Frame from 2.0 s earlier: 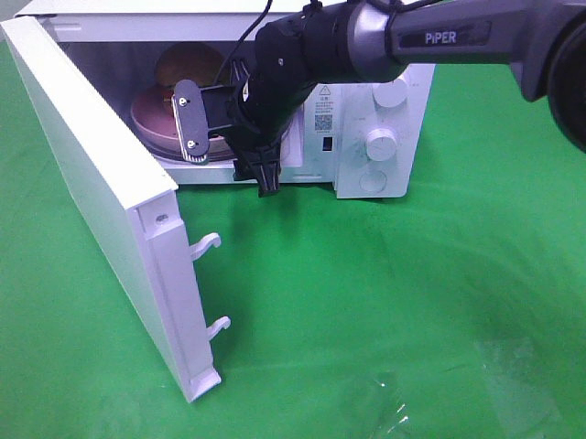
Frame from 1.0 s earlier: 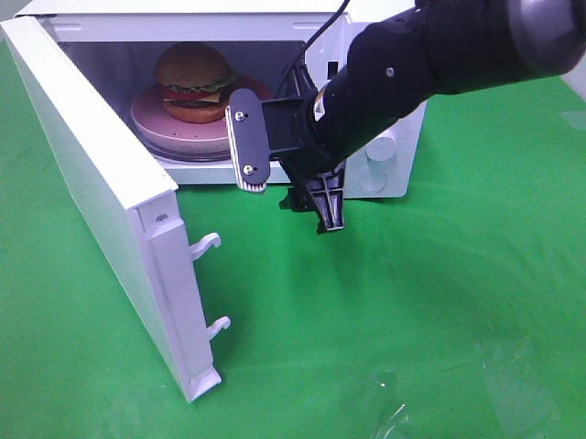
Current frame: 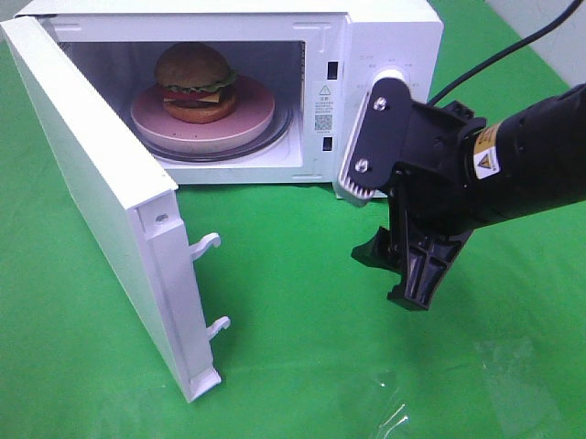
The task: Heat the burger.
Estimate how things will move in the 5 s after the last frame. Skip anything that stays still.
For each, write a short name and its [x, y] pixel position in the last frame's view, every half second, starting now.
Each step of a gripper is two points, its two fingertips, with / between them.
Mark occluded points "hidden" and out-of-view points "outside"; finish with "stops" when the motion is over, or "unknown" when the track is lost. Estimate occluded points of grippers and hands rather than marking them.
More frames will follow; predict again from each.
right gripper: [353, 253]/[374, 180] [403, 273]/[460, 224] outside outside outside outside outside outside outside outside outside

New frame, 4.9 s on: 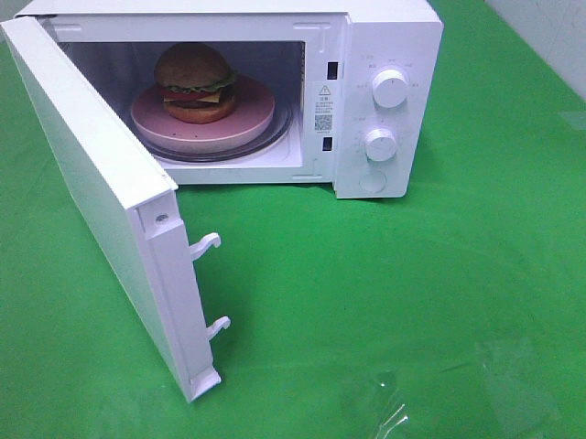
white microwave door: [112, 198] [112, 198] [112, 198] [112, 198] [112, 198] [112, 198] [112, 198] [127, 182] [165, 144] [188, 122] [189, 114]
left gripper: outside outside outside outside outside outside outside [51, 147]/[23, 146] [118, 131]/[80, 131] [180, 120]/[136, 119] [223, 112]/[176, 108]

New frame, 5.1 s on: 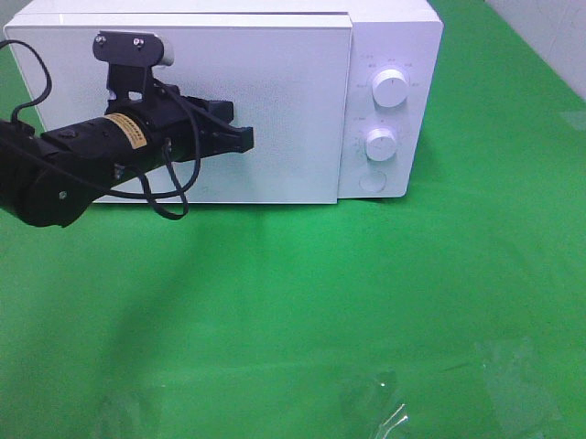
left gripper: [231, 110]/[183, 105] [278, 112]/[229, 101] [271, 123]/[220, 110] [302, 168]/[241, 149] [233, 183]/[175, 163] [139, 190]/[88, 171] [46, 197]/[0, 178] outside outside outside outside

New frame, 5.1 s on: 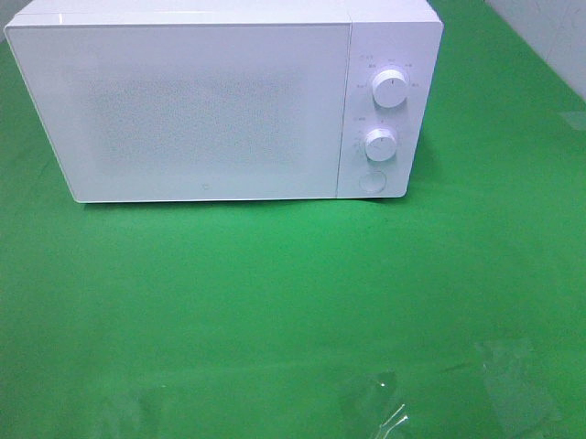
right gripper: outside outside outside outside outside outside outside [553, 98]/[584, 101] [519, 139]/[577, 145] [459, 168]/[535, 172] [403, 166]/[473, 168]

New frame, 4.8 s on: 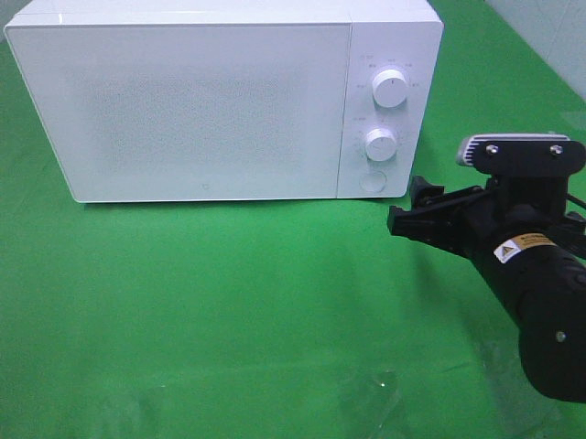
right gripper: [417, 181]/[491, 183] [383, 143]/[447, 145] [361, 132]/[419, 134] [351, 137]/[408, 137] [351, 150]/[407, 148] [348, 137]/[404, 136] [354, 137]/[400, 140] [361, 137]/[396, 144] [367, 137]/[393, 148] [378, 131]/[380, 157] [384, 131]/[374, 157]

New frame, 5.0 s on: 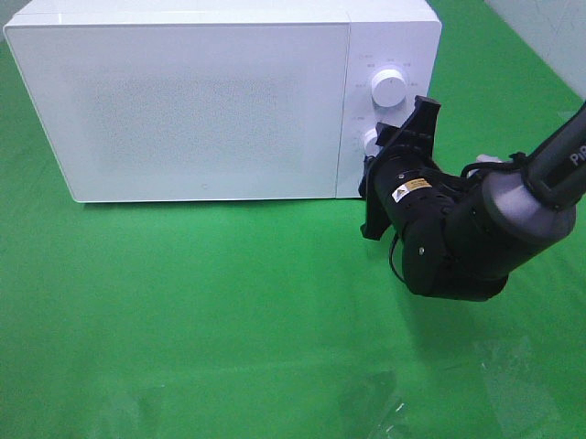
right gripper: [384, 131]/[374, 157] [384, 131]/[374, 157] [384, 131]/[374, 157] [382, 127]/[372, 163] [374, 127]/[370, 181] [356, 152]/[374, 194] [359, 197]/[383, 170] [439, 254]/[467, 199] [555, 269]/[584, 243] outside outside

